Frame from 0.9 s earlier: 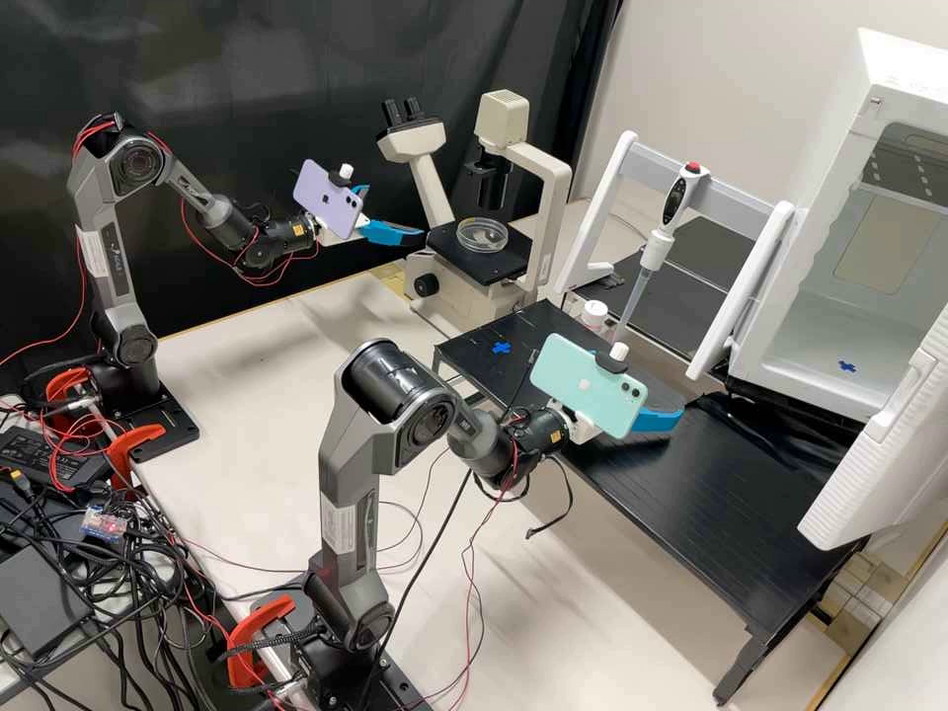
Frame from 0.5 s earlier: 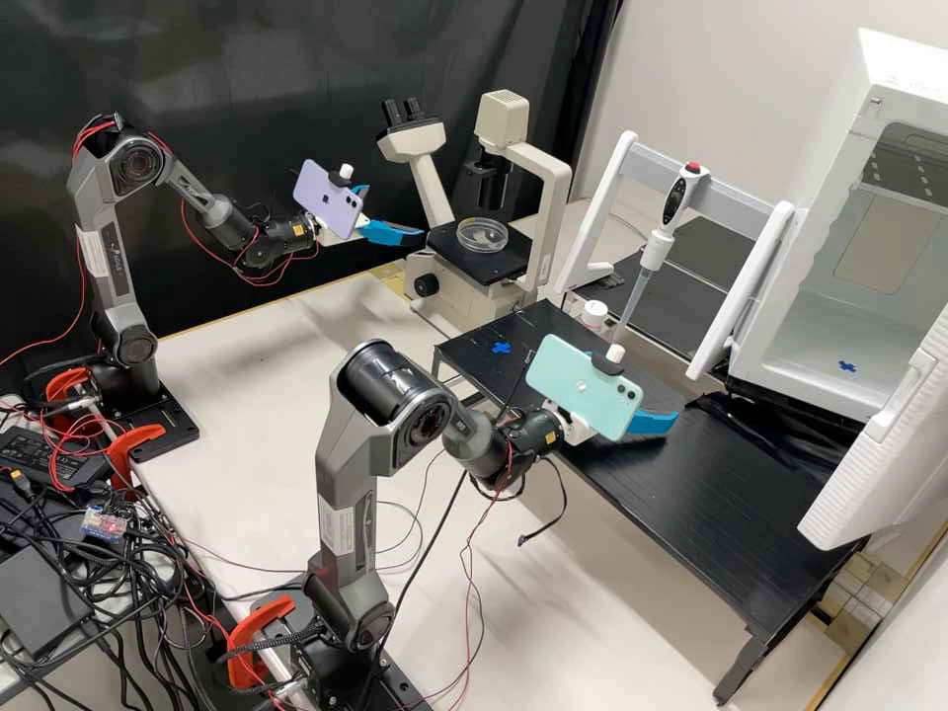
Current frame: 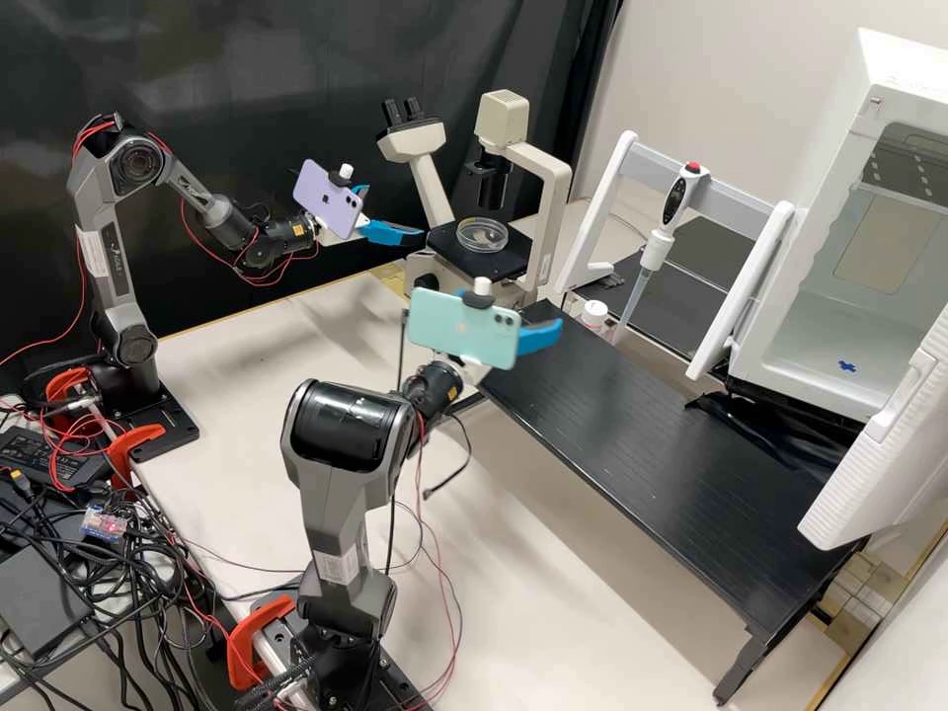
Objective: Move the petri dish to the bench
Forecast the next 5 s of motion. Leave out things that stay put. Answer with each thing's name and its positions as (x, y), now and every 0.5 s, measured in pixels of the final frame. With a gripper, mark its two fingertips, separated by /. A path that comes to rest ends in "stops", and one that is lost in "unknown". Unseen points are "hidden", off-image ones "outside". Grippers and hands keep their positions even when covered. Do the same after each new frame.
clear petri dish: (481, 234) (481, 234) (481, 234) (481, 234) (481, 234) (481, 234) (484, 235) (490, 237) (495, 238) (455, 245) (432, 253)
robot's right gripper: (560, 327)/(471, 294) (484, 237)/(396, 231) (499, 201)/(415, 192) (521, 218)/(442, 204) (517, 243)/(465, 229) (501, 258)/(465, 248) (503, 263)/(467, 253) (504, 263)/(467, 253) (511, 267)/(475, 256) (467, 261)/(428, 253) (461, 256)/(417, 247)

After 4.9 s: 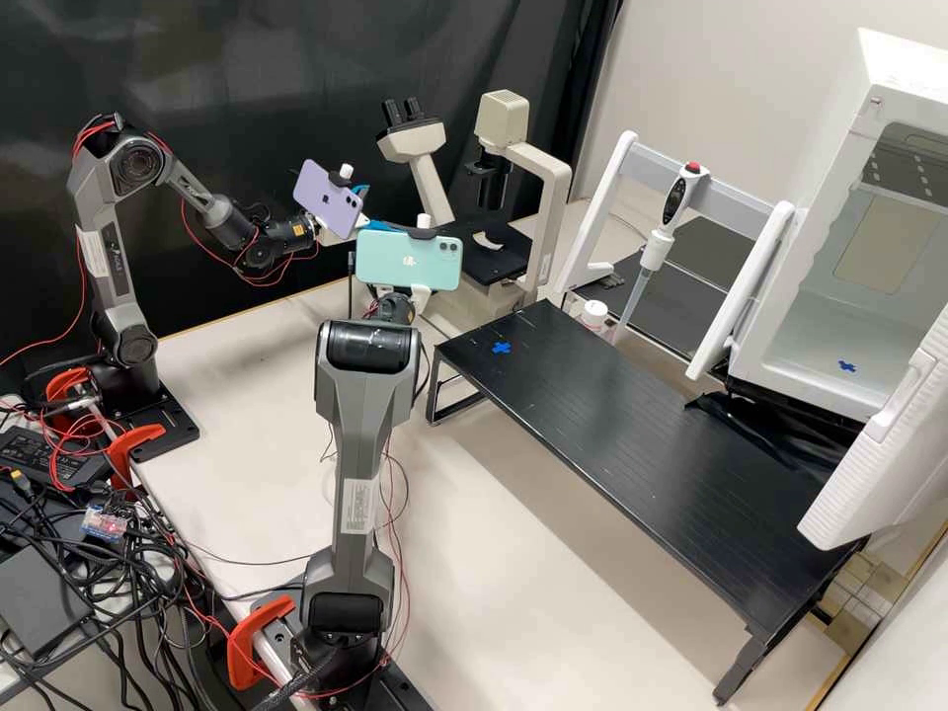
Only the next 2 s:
clear petri dish: (419, 246) (484, 281) (489, 304) (495, 327) (498, 341)
robot's right gripper: (450, 257)/(406, 249) (506, 292)/(461, 278) (524, 354)/(479, 338) (518, 356)/(474, 340) (541, 362)/(453, 332)

